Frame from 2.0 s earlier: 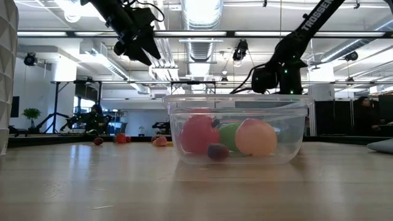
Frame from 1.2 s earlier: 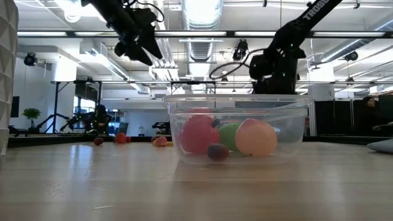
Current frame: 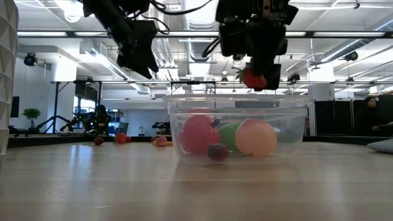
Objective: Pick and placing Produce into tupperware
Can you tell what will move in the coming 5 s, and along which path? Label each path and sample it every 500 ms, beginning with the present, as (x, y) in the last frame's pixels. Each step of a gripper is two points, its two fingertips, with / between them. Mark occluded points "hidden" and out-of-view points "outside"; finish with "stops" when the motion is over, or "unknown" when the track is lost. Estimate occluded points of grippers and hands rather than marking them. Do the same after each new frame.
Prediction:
red strawberry: (253, 77) (232, 141) stops
robot's left gripper: (152, 78)/(158, 72) (149, 81)/(155, 72) (142, 72)/(144, 58) (143, 72)/(147, 57) (120, 106)/(132, 105) (101, 131)/(109, 135) (96, 135)/(103, 138) (96, 139)/(100, 142) (99, 141)/(101, 142) (92, 144)/(94, 146) (96, 144)/(96, 144)
robot's right gripper: (258, 78)/(258, 89) (242, 93)/(244, 107) (225, 45)/(239, 59) (248, 47)/(261, 53) (243, 64)/(257, 65) (243, 71)/(256, 72) (243, 72)/(256, 72) (242, 72)/(256, 72) stops

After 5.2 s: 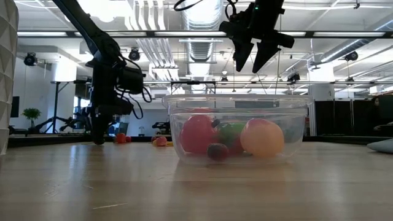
robot's left gripper: (97, 143)/(98, 143) (148, 89)/(147, 88) (174, 96)/(173, 95) (191, 110)/(190, 107) (198, 88)/(198, 73) (183, 41)/(180, 20) (157, 36)/(151, 17) (135, 56)/(131, 40) (123, 72)/(120, 57) (124, 80)/(123, 63) (126, 85)/(126, 70)
robot's right gripper: (240, 71)/(253, 72) (247, 45)/(263, 49) (266, 14)/(281, 23) (273, 12)/(288, 22) (278, 15)/(293, 24) (278, 17)/(292, 25) (261, 54)/(274, 59) (256, 77)/(269, 82) (239, 109)/(252, 113) (236, 120)/(248, 122) (229, 127)/(245, 131)

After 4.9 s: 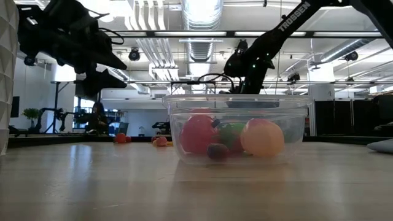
robot's right gripper: (231, 125)/(245, 128) (224, 133)/(240, 136) (226, 139)/(242, 142) (227, 139)/(240, 142) (232, 121)/(243, 123) (226, 125)/(241, 126) (223, 132)/(239, 133) (222, 138)/(239, 138) (222, 140)/(239, 142) stops

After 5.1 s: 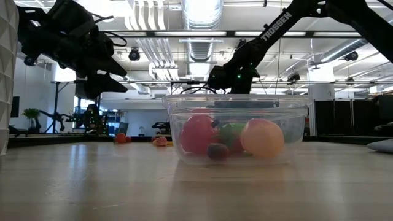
orange tangerine: hidden hidden (214, 77) (233, 48) (238, 108) (239, 120) stops
yellow-pink peach: (262, 138) (262, 138) (262, 138) (262, 138) (269, 138) stops
robot's left gripper: (126, 89)/(126, 75) (126, 89)/(126, 75) (126, 89)/(126, 75) (127, 88)/(125, 74) (125, 88)/(124, 72) (125, 90)/(125, 75) (125, 100)/(125, 85) (124, 103)/(124, 89) (125, 98)/(125, 84) stops
robot's right gripper: (224, 140)/(235, 141) (220, 128)/(231, 129) (216, 74)/(223, 82) (239, 47)/(246, 60) (243, 109)/(258, 112) (218, 67)/(244, 77) (237, 92)/(260, 94) (250, 127)/(273, 124) (253, 141)/(275, 139) (252, 146)/(273, 144) (251, 146)/(272, 145)

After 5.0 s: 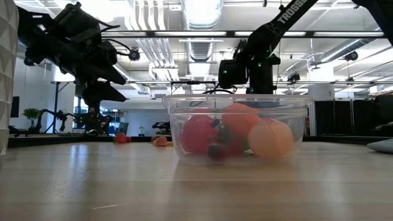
red strawberry: hidden hidden hidden hidden hidden hidden hidden (219, 109) (207, 129) (198, 145) (198, 145)
robot's right gripper: (251, 146)/(272, 145) (250, 146)/(270, 145) (253, 146)/(267, 145) (253, 139)/(262, 139) (253, 140)/(262, 140) (240, 124)/(248, 125) (224, 49)/(233, 58) (223, 68)/(241, 76) (258, 98)/(274, 96) (265, 130)/(280, 128) (260, 138)/(277, 136)

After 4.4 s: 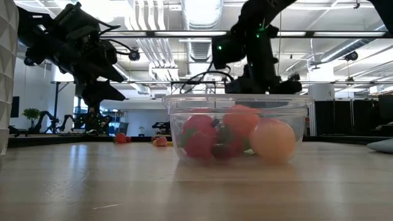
small red berry: hidden hidden hidden hidden hidden (237, 108) (223, 72) (220, 106) (218, 120) (217, 122) (216, 123)
robot's left gripper: (124, 97)/(123, 81) (124, 97)/(123, 81) (124, 97)/(123, 81) (124, 97)/(123, 81) (124, 97)/(123, 81) (124, 97)/(123, 81) (124, 97)/(123, 82) (134, 93)/(136, 79) (153, 124)/(154, 120) (162, 128)/(166, 127) (162, 132)/(165, 131)
robot's right gripper: (263, 126)/(278, 125) (260, 138)/(277, 136) (255, 142)/(270, 141) (262, 146)/(274, 145) (260, 142)/(270, 143) (231, 104)/(241, 107) (216, 73)/(226, 80) (221, 62)/(237, 76) (214, 44)/(236, 56) (248, 40)/(267, 45) (261, 43)/(276, 44)

